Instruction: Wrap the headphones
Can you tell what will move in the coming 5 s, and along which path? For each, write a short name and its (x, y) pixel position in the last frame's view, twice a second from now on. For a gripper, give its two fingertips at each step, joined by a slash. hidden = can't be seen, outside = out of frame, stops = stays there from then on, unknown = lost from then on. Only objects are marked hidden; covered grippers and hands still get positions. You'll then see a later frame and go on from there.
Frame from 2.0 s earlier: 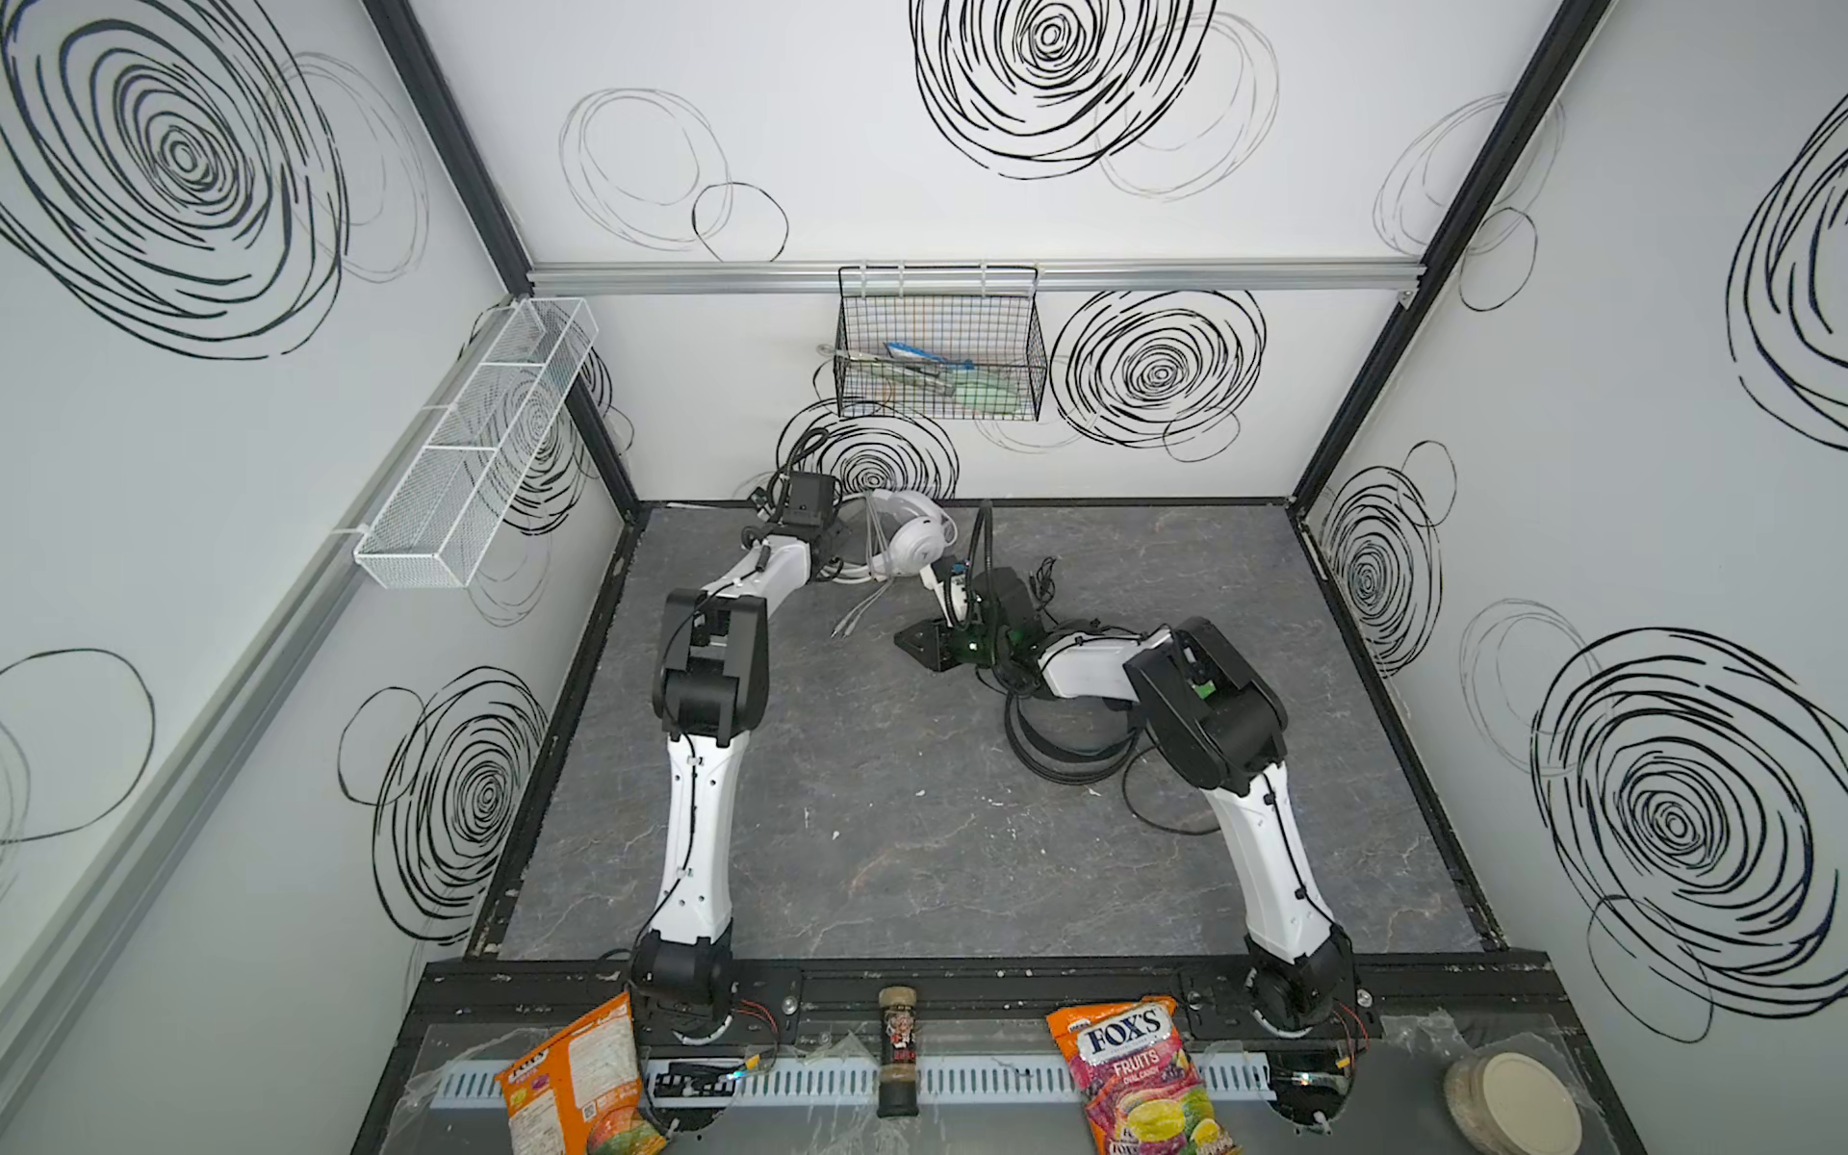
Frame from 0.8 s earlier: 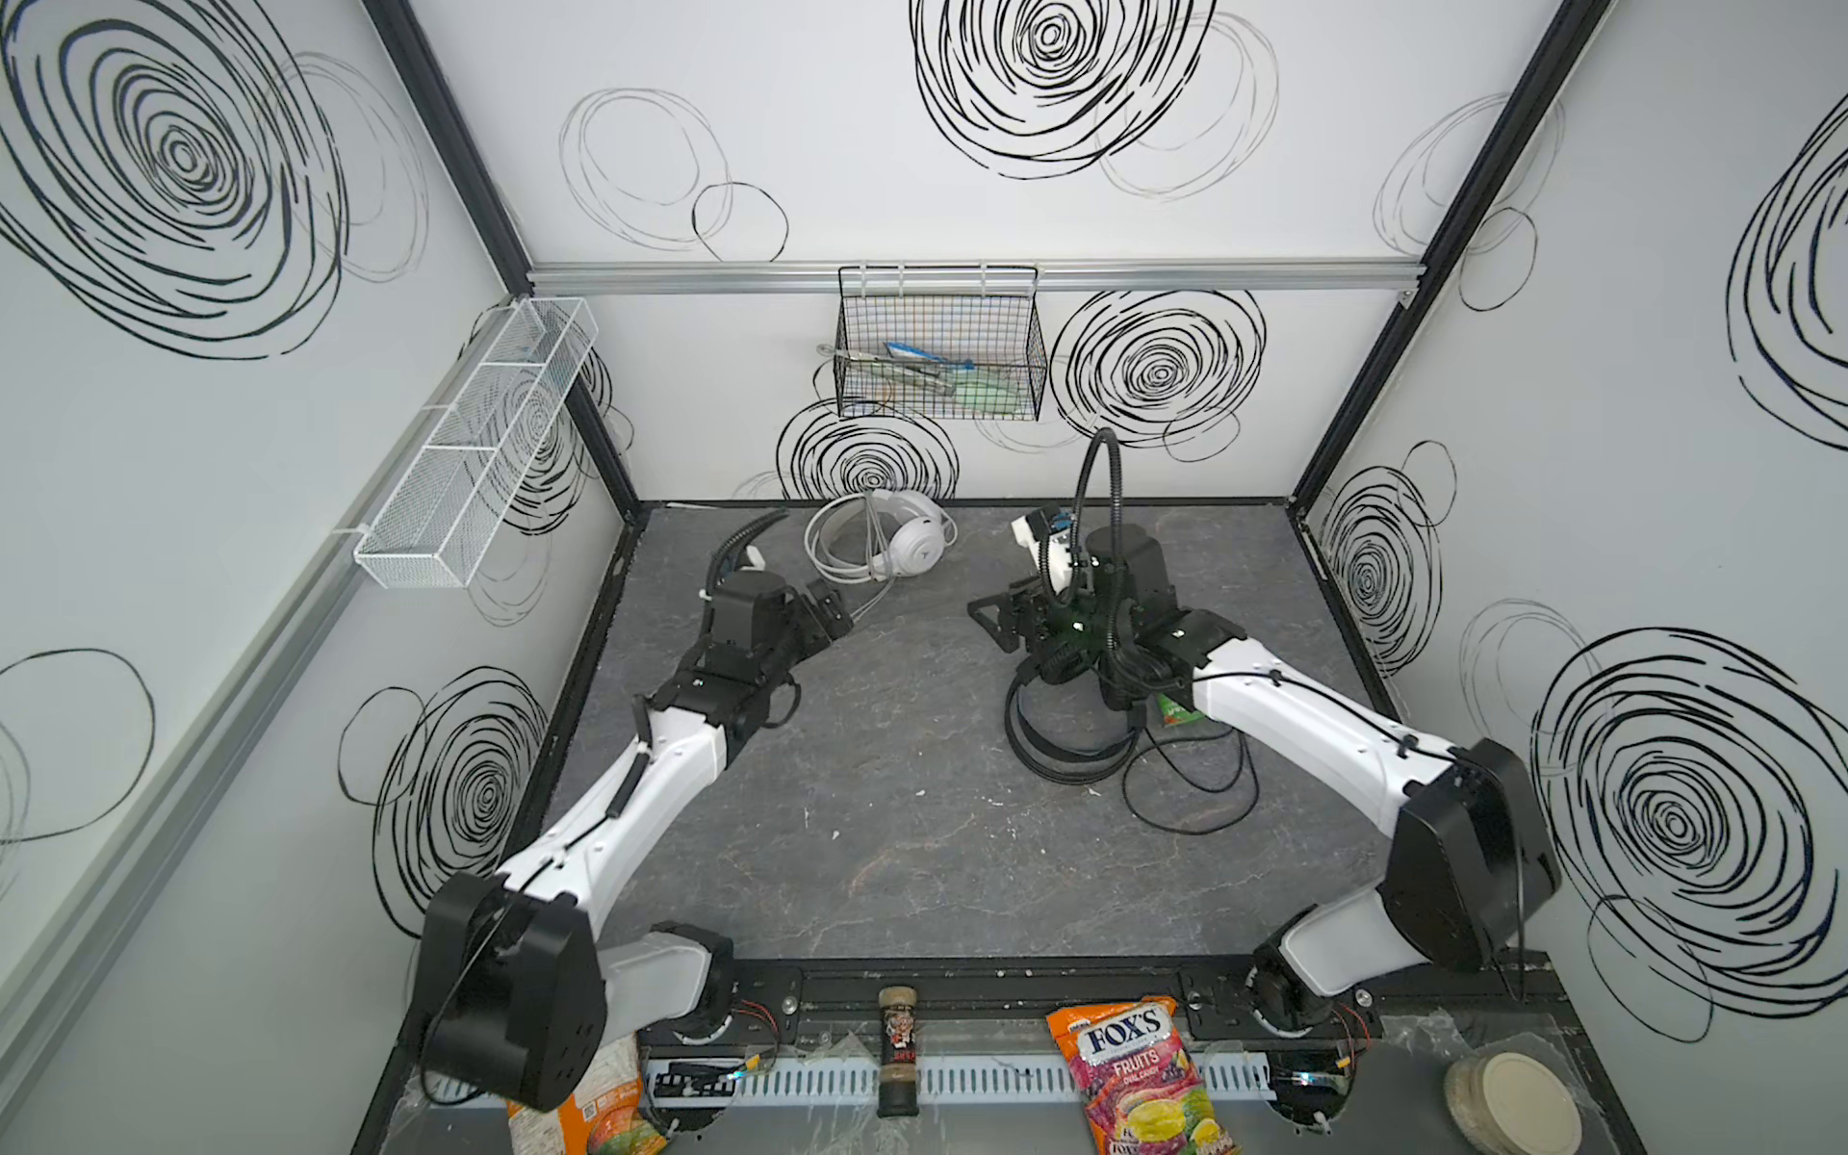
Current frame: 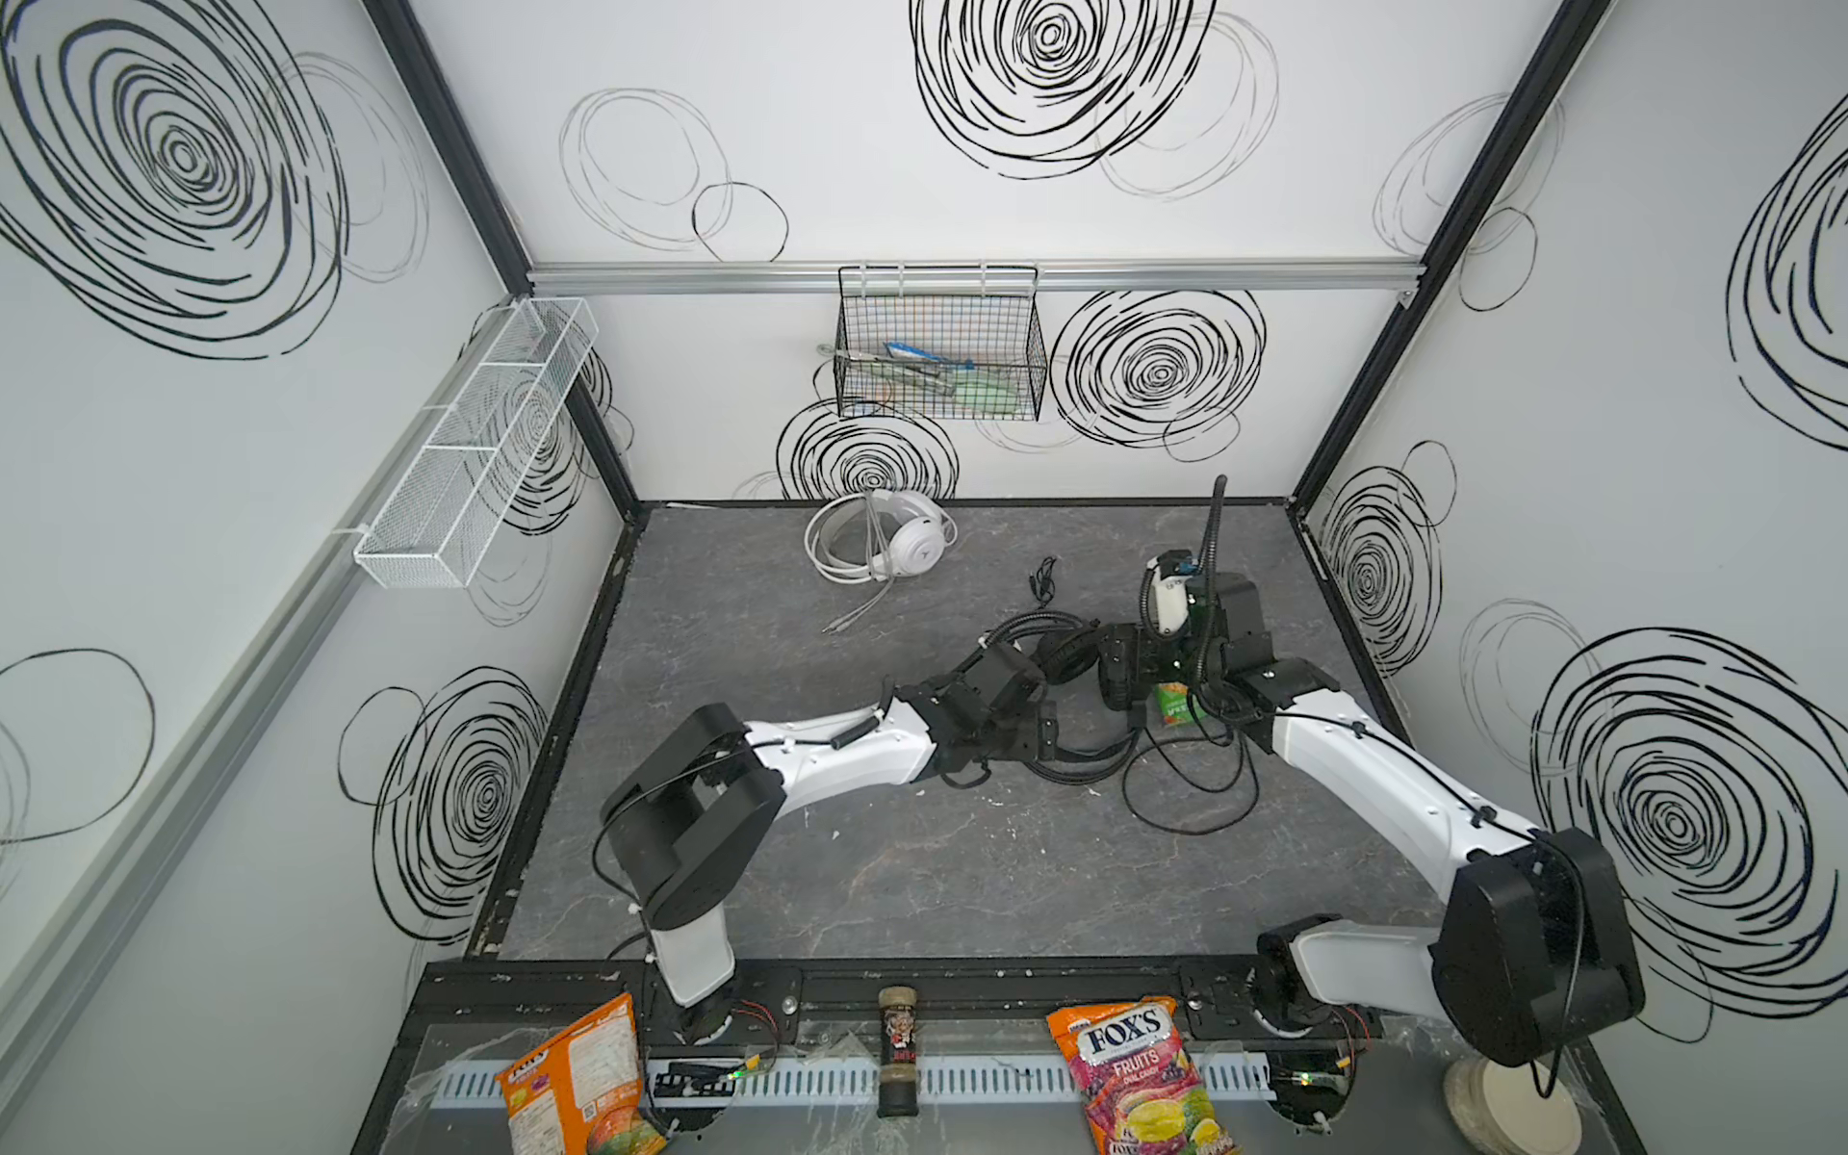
black and blue wired headphones: (1074, 699) (1074, 699) (1053, 706) (1048, 707) (1048, 707) (1048, 707) (1025, 725) (938, 722) (921, 722) stops
robot's left gripper: (998, 728)/(1055, 729) (1022, 750)/(1059, 752) (953, 746)/(971, 745) (848, 721)/(885, 718) (949, 727)/(1015, 728) (952, 741)/(1017, 743) (926, 750)/(974, 751) (837, 710)/(861, 708) (812, 696)/(880, 693) (809, 736)/(877, 725) (818, 759)/(884, 747)

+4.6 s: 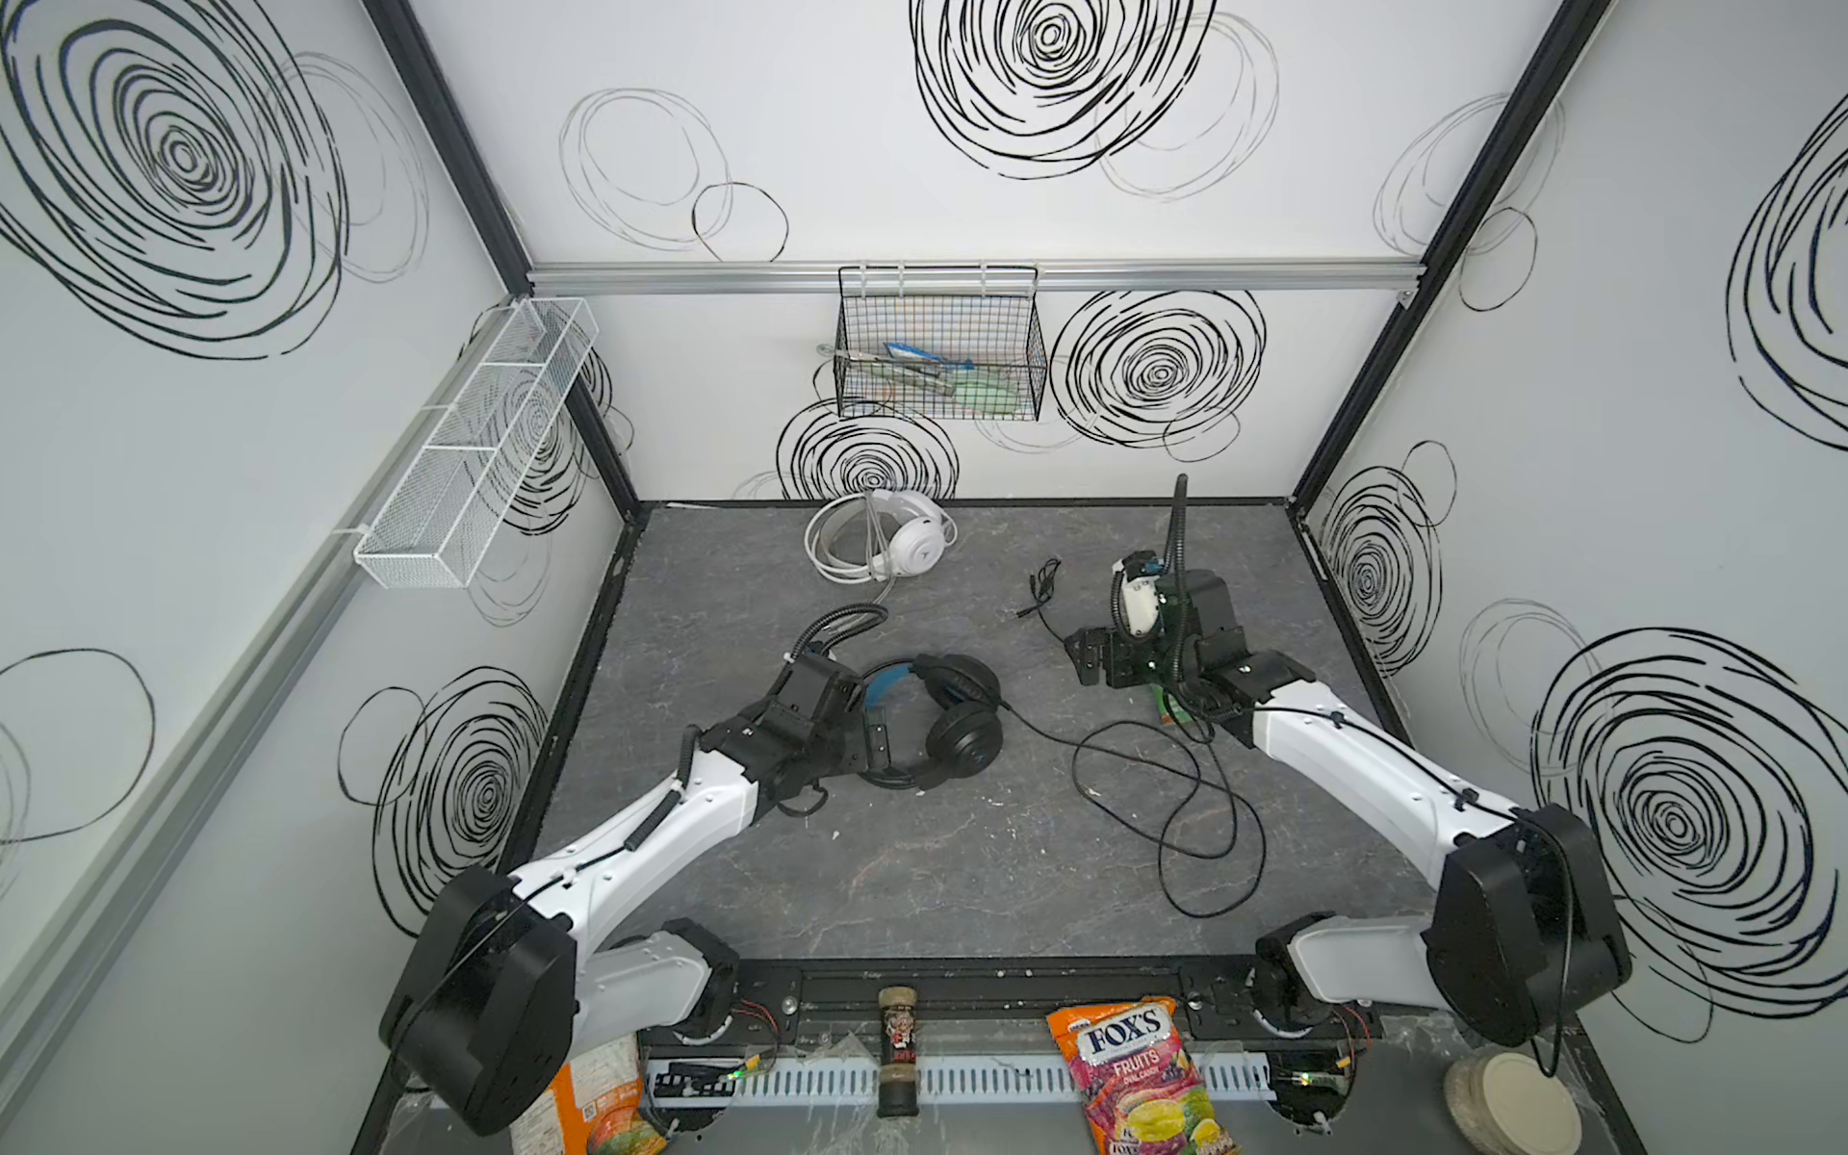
black and blue wired headphones: (921, 722) (921, 722) (921, 722) (928, 722) (934, 720) (923, 685) (895, 612) (888, 557) (886, 507) (874, 468) (852, 461)
robot's left gripper: (814, 744)/(882, 733) (819, 755)/(884, 743) (832, 737)/(889, 731) (850, 734)/(878, 731) (854, 720)/(867, 719) (833, 665)/(837, 664) (797, 596)/(801, 595) (768, 528)/(772, 527) (771, 493)/(775, 492) (750, 465)/(754, 464) (729, 461)/(733, 460)
robot's right gripper: (1067, 644)/(1128, 631) (1063, 645)/(1124, 631) (1060, 645)/(1121, 631) (1061, 644)/(1122, 631) (1061, 642)/(1122, 629) (1101, 618)/(1164, 606) (1079, 668)/(1123, 626) (1020, 683)/(1053, 628) (1007, 644)/(1036, 595) (1017, 623)/(1032, 600) (1032, 632)/(1043, 615)

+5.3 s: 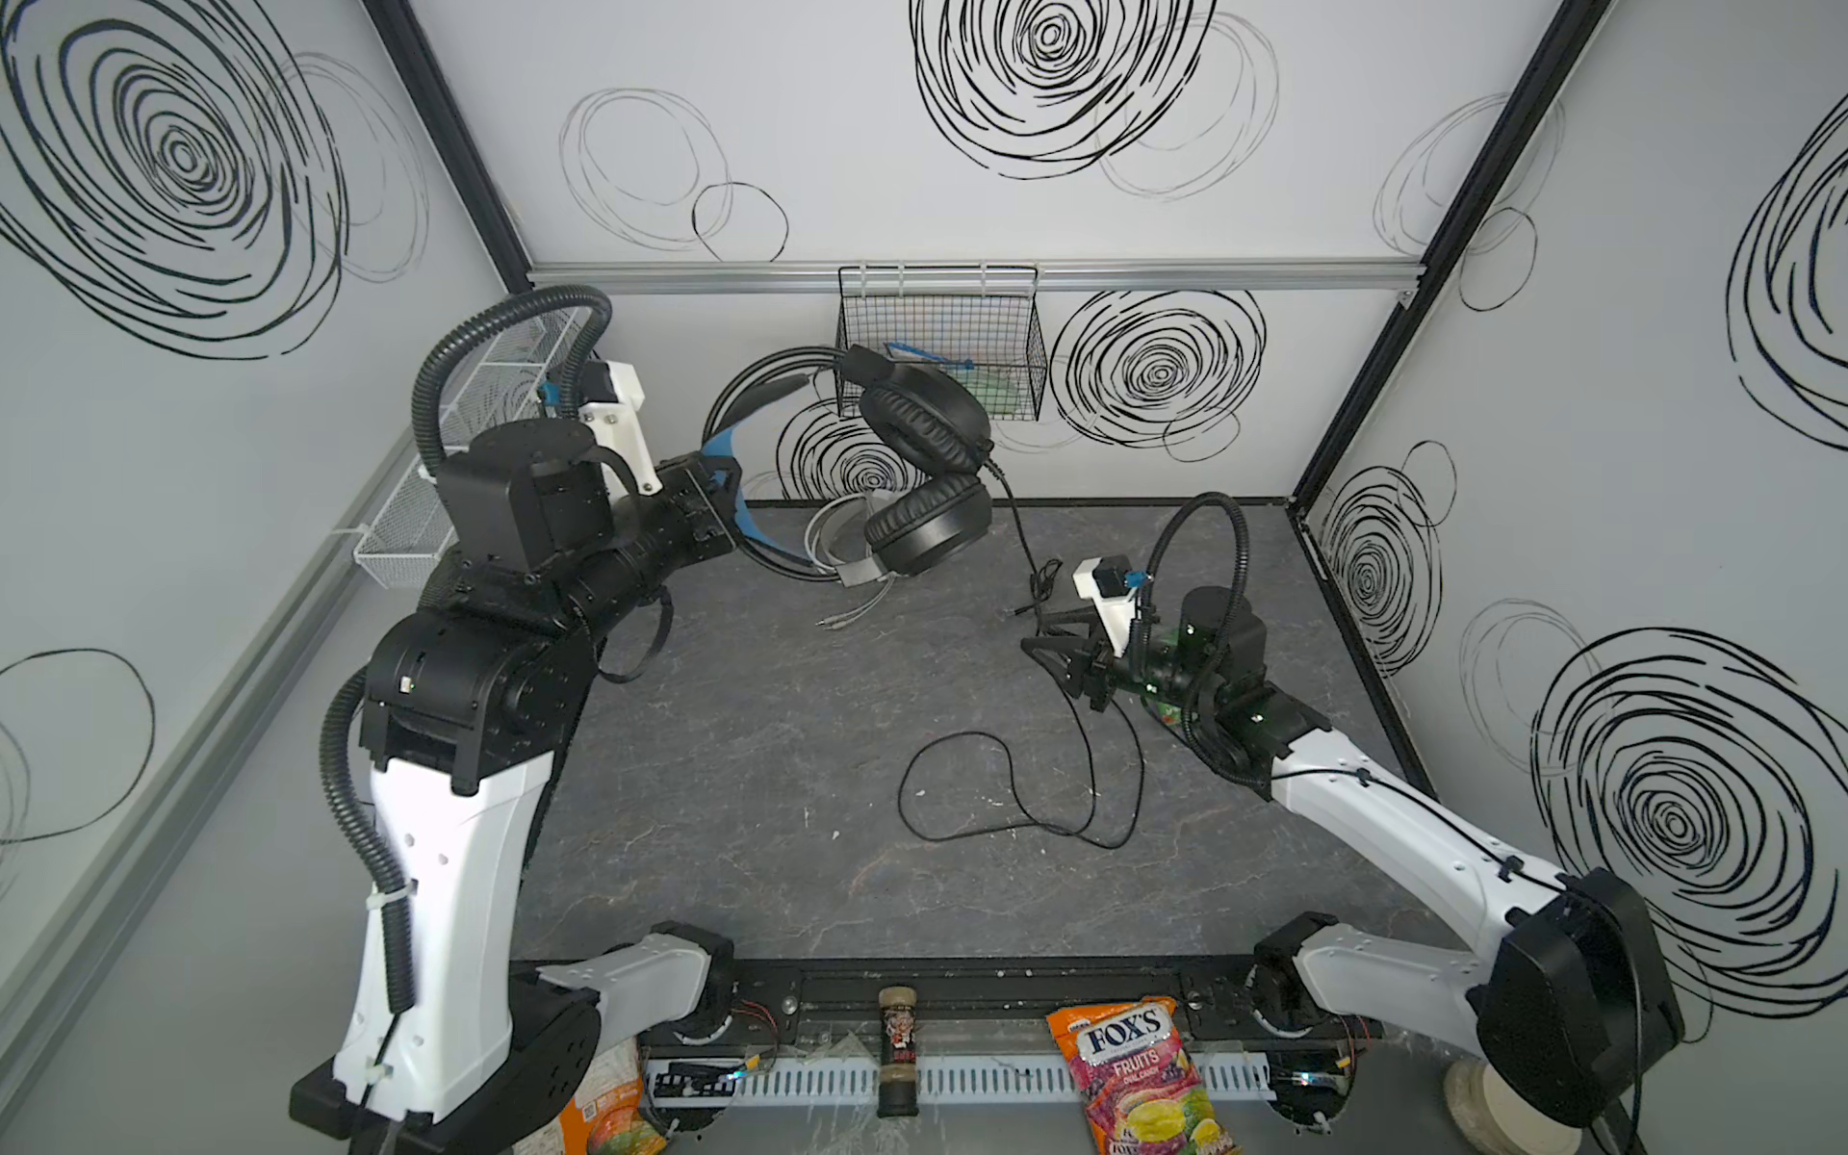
black and blue wired headphones: (858, 465) (863, 456) (837, 435) (817, 502) (882, 613) (953, 679) (993, 718) (1024, 727) (1040, 721) stops
robot's left gripper: (733, 467)/(737, 466) (741, 461)/(745, 460) (719, 445)/(723, 444) (704, 511)/(707, 509) (783, 594)/(786, 594) (869, 624)/(872, 625) (902, 640)/(906, 641) (941, 636)/(944, 638) (944, 602)/(946, 604) stops
robot's right gripper: (1023, 643)/(1037, 622) (1015, 662)/(1032, 637) (1040, 658)/(1044, 655) (1126, 552)/(1127, 552) (985, 502)/(986, 501) (947, 507)/(948, 506) (991, 481)/(993, 476) (1013, 471)/(1029, 449) (1025, 482)/(1044, 461) (1052, 466)/(1053, 466) (1081, 444)/(1082, 444)

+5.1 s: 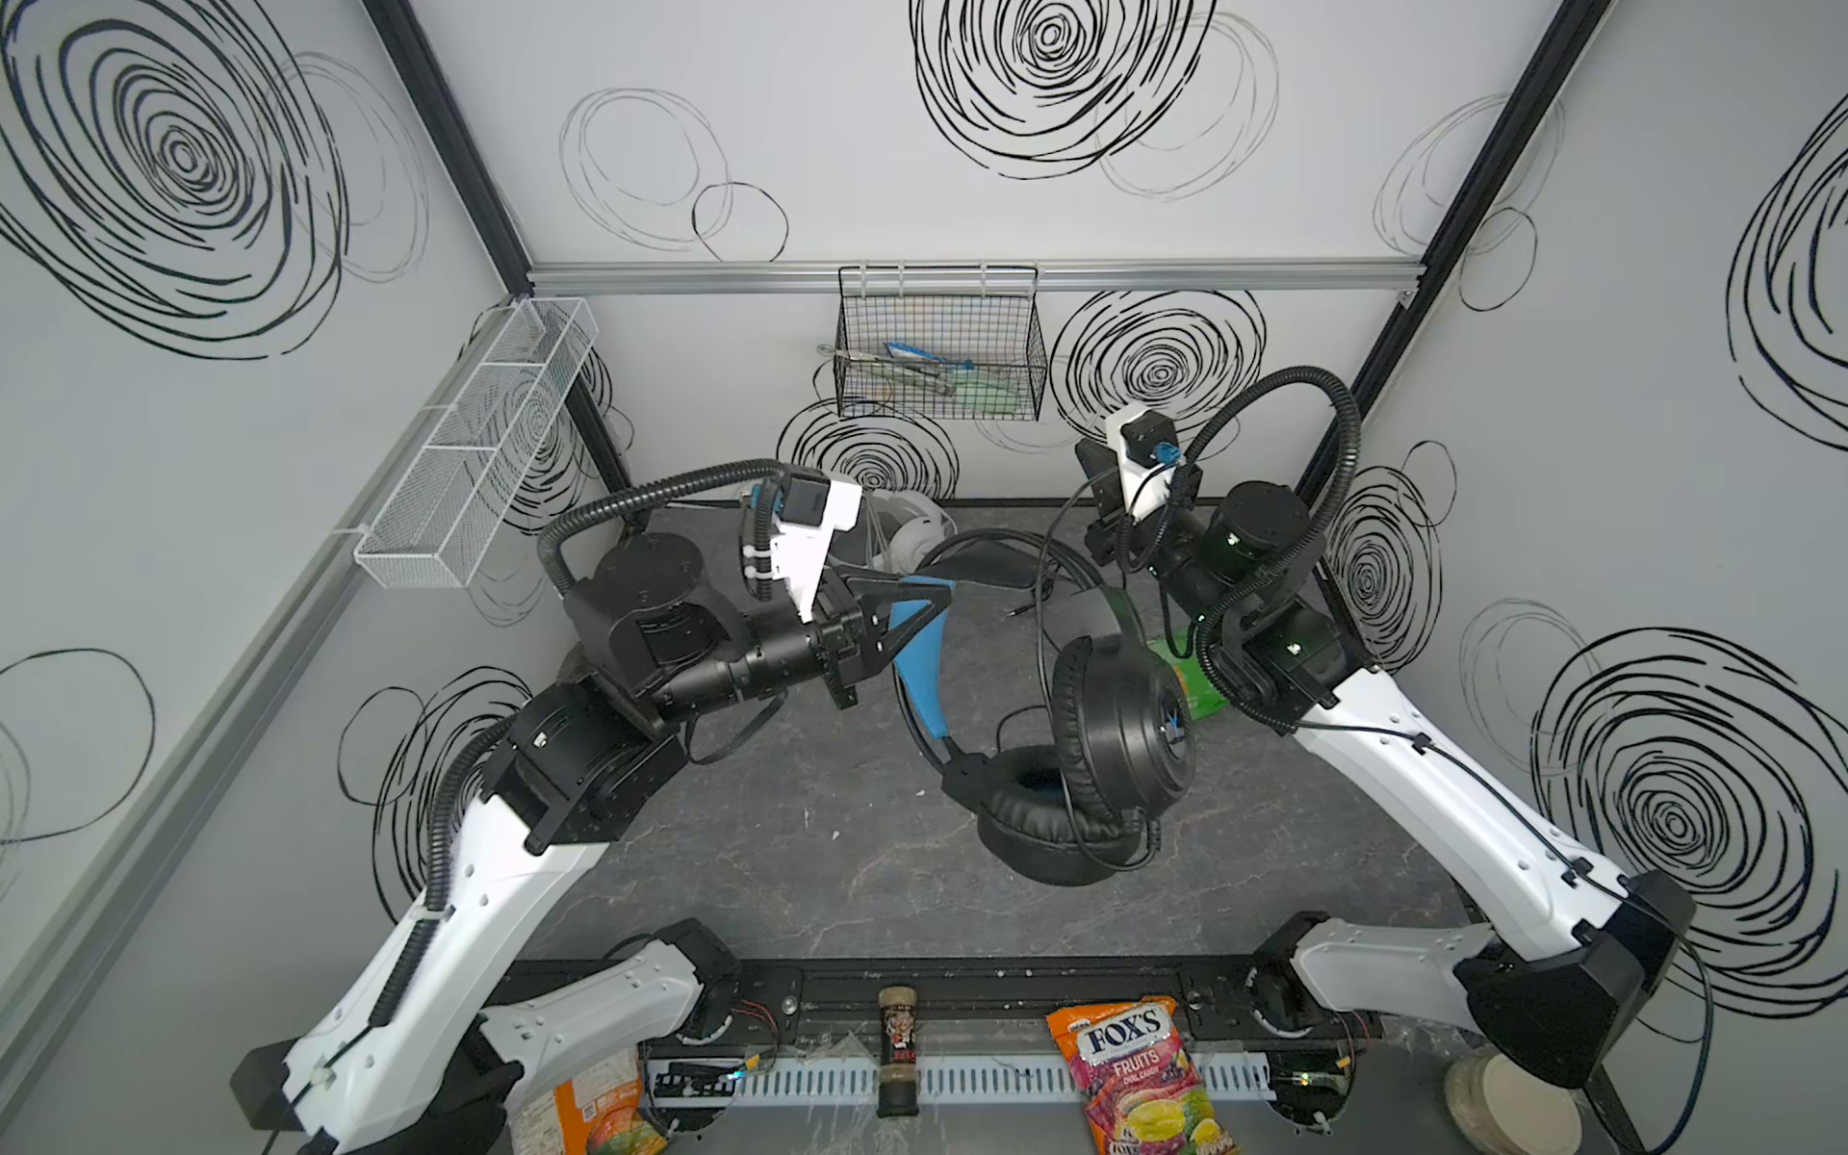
black and blue wired headphones: (1048, 710) (1054, 690) (1060, 661) (1056, 624) (1020, 540) (967, 453) (915, 401) (878, 410) (883, 488) (889, 566) (909, 638)
robot's left gripper: (947, 591)/(949, 594) (957, 571)/(959, 573) (951, 540)/(953, 542) (938, 510)/(941, 511) (901, 453)/(903, 454) (842, 405)/(845, 405) (789, 402)/(792, 401) (756, 430)/(759, 428) (741, 507)/(744, 506) (754, 539)/(758, 539) (839, 586)/(843, 588)
robot's right gripper: (1082, 444)/(1082, 444) (1042, 494)/(1060, 481) (1020, 526)/(1037, 511) (1009, 563)/(1022, 551) (1011, 590)/(1015, 585) (1007, 610)/(1008, 610) (983, 673)/(983, 672) (927, 753)/(927, 752) (894, 758)/(894, 756) (910, 681)/(910, 680) (943, 604)/(945, 599)

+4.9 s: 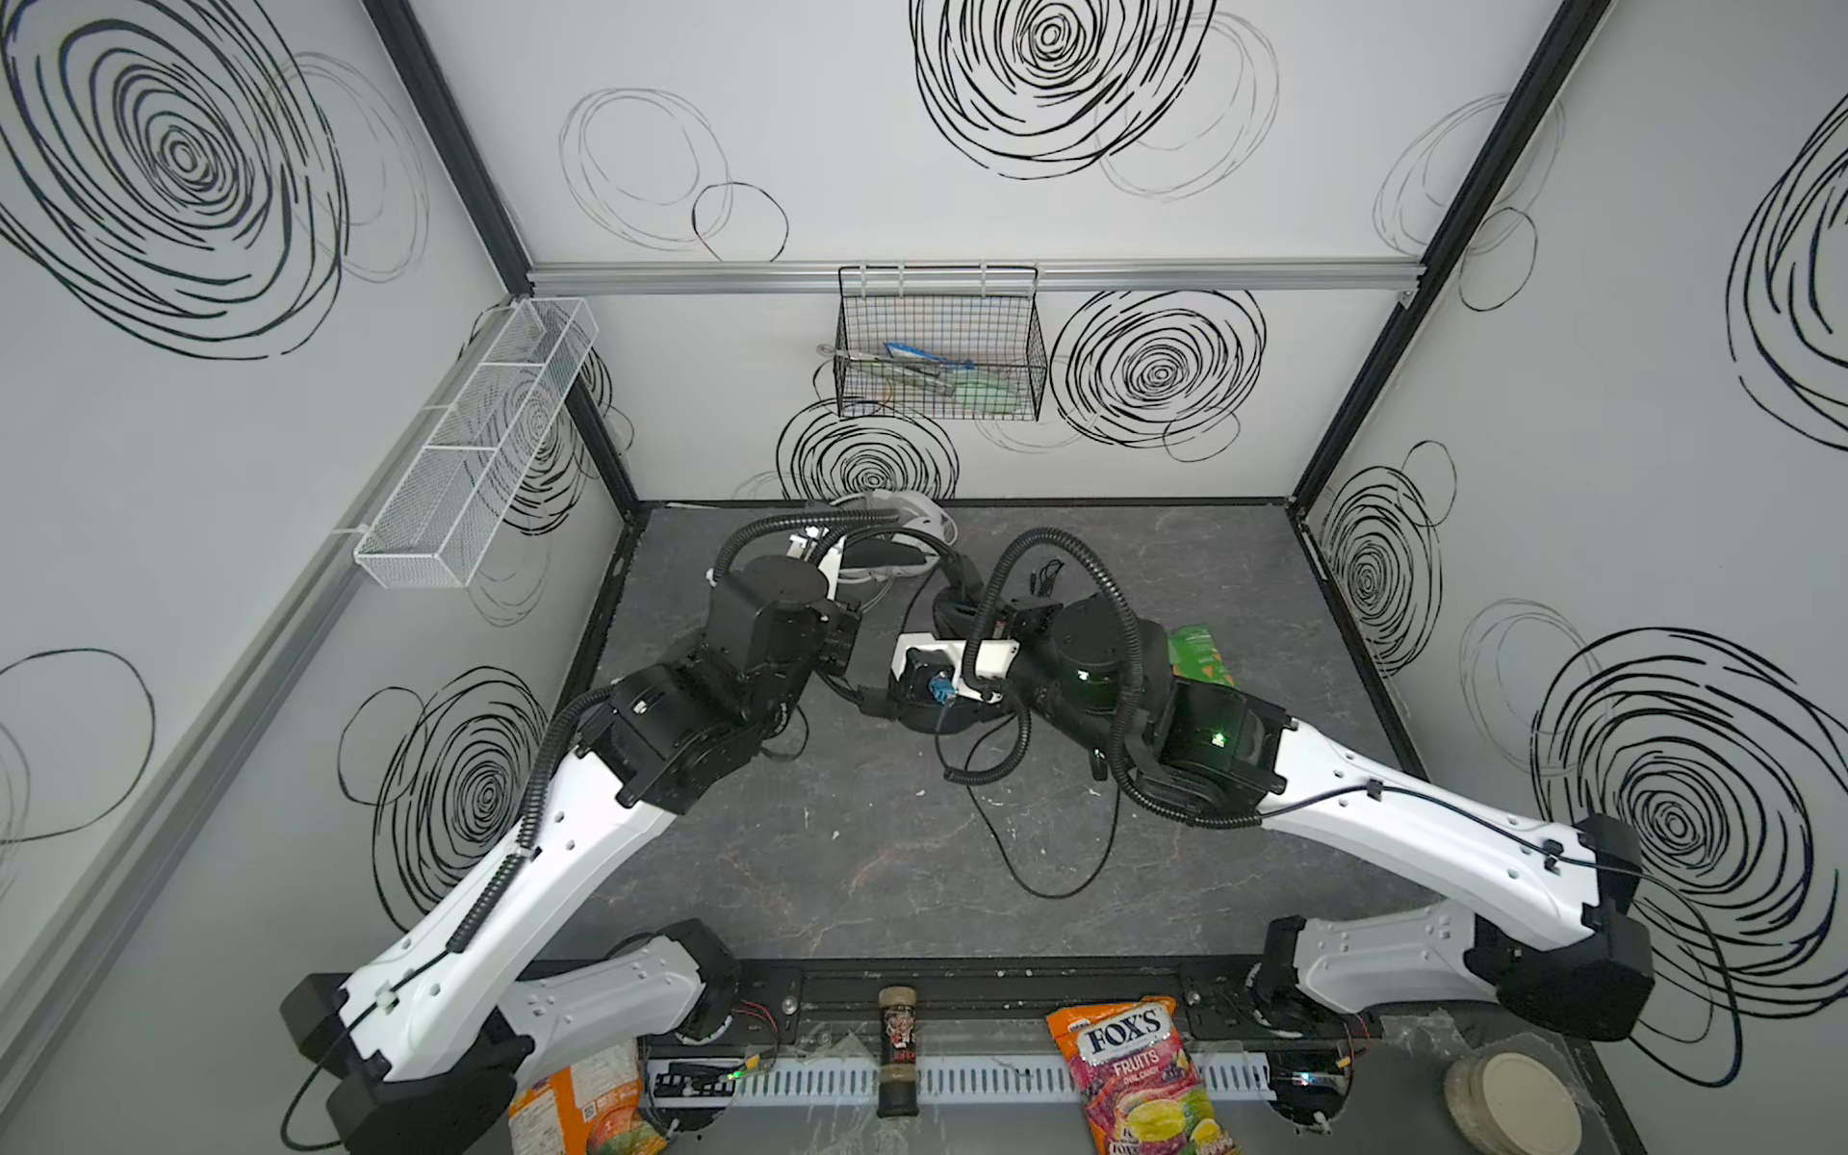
black and blue wired headphones: (898, 624) (953, 693) (959, 722) (983, 736) (1005, 730) (1024, 711) (1044, 691) (1066, 646) (1073, 591) (1023, 502) (965, 427)
robot's left gripper: (822, 575)/(825, 576) (867, 622)/(870, 624) (874, 644)/(878, 646) (903, 651)/(906, 653) (921, 639)/(923, 641) (933, 631)/(935, 633) (935, 580)/(937, 583) (945, 536)/(948, 538) (945, 485)/(947, 487) (886, 415)/(888, 416) (824, 382)/(826, 381)
robot's right gripper: (939, 614)/(940, 608) (967, 568)/(971, 555) (1015, 513)/(1024, 498) (1077, 449)/(1087, 441) (1135, 429)/(1143, 425) (1144, 446)/(1149, 445) (1100, 489)/(1108, 485) (1028, 535)/(1035, 529) (1003, 547)/(1012, 539) (993, 567)/(998, 561) (976, 608)/(976, 607)

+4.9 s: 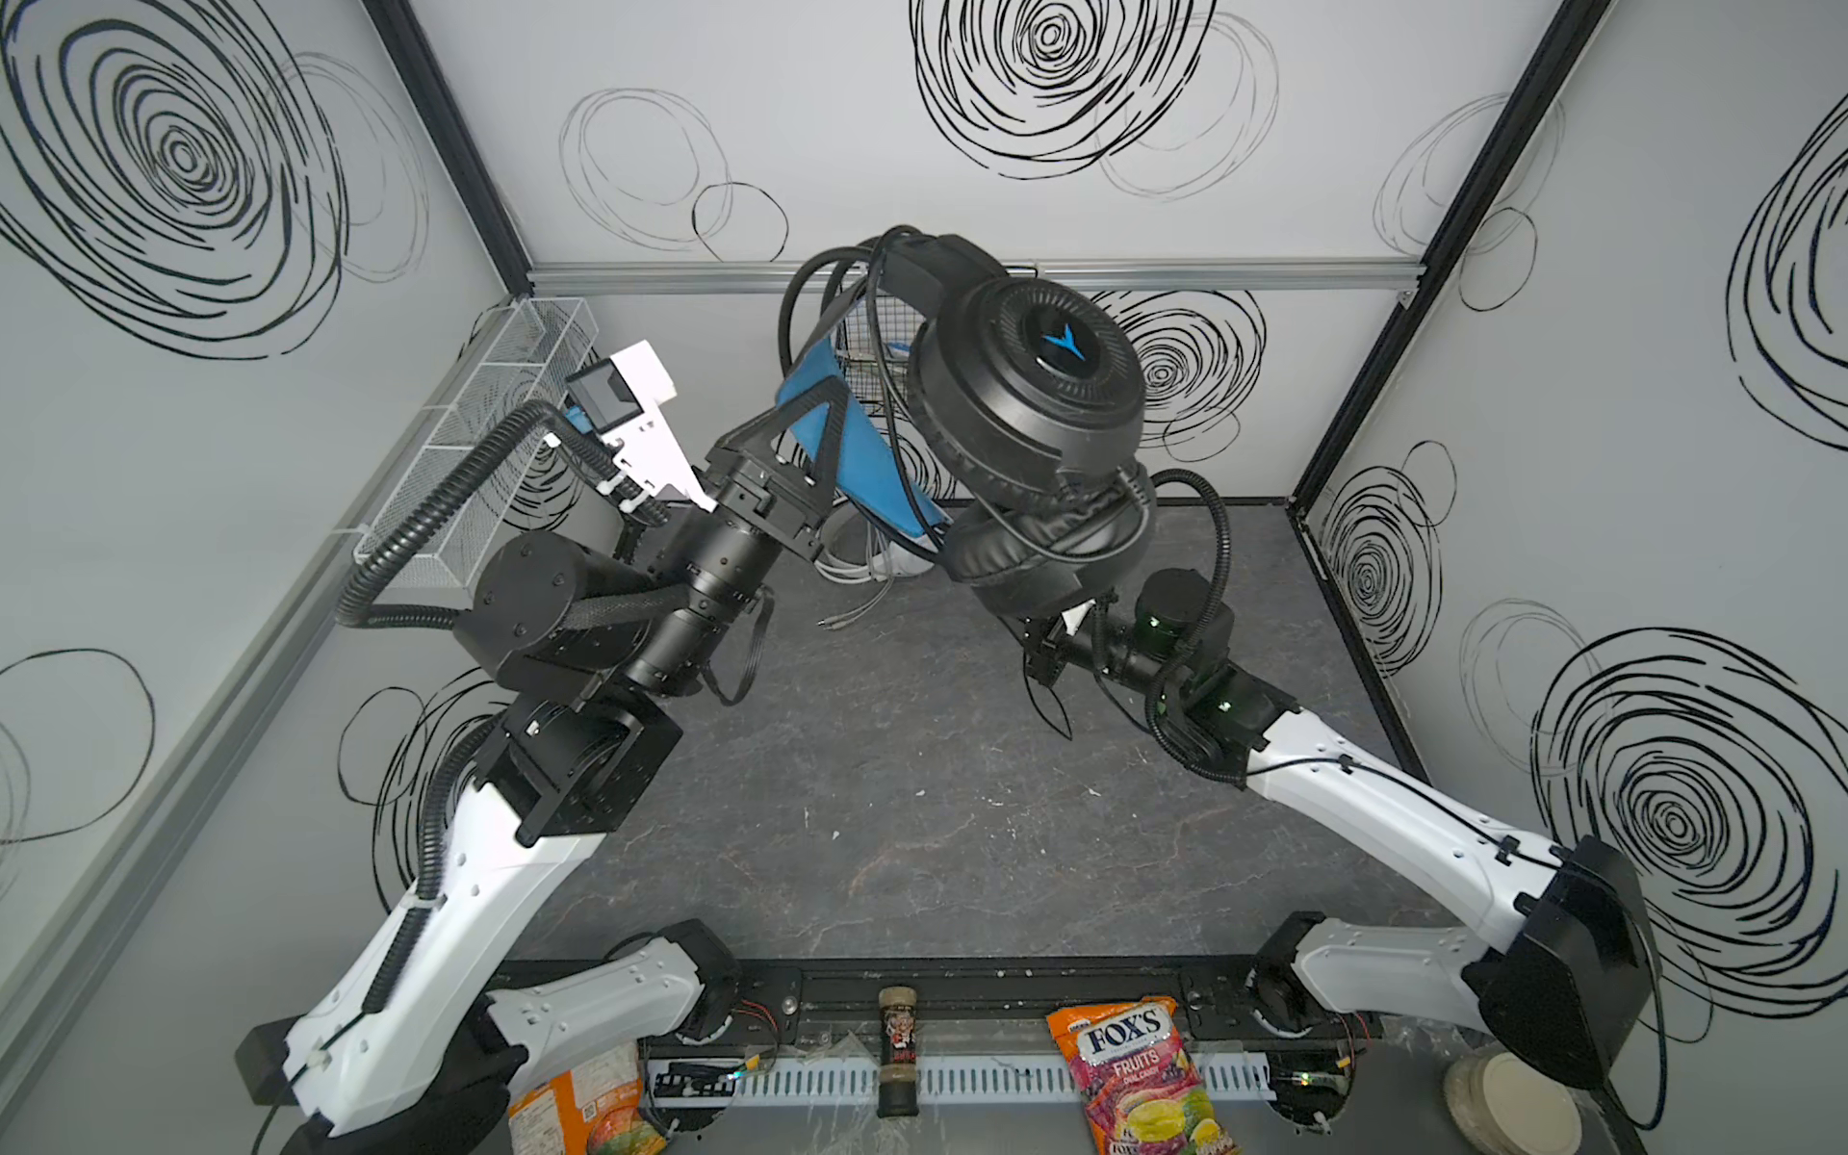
black and blue wired headphones: (976, 427) (896, 427) (844, 468) (871, 566) (917, 640) (953, 686) (979, 704) (1007, 692) (1038, 617) (1040, 540) (995, 464)
robot's left gripper: (836, 382)/(838, 382) (746, 399)/(749, 398) (714, 461)/(718, 460) (752, 534)/(755, 534) (826, 579)/(830, 580) (860, 609)/(863, 611) (885, 624)/(888, 626) (907, 590)/(909, 592) (922, 501)/(924, 503) (896, 425)/(898, 426) (880, 391)/(883, 392)
robot's right gripper: (980, 596)/(981, 595) (942, 702)/(942, 700) (894, 759)/(895, 758) (896, 675)/(896, 674) (931, 583)/(932, 579) (985, 528)/(990, 519) (1086, 465)/(1097, 455) (1105, 466)/(1114, 460) (1079, 499)/(1085, 495) (1050, 559)/(1052, 557) (1028, 601)/(1028, 601)

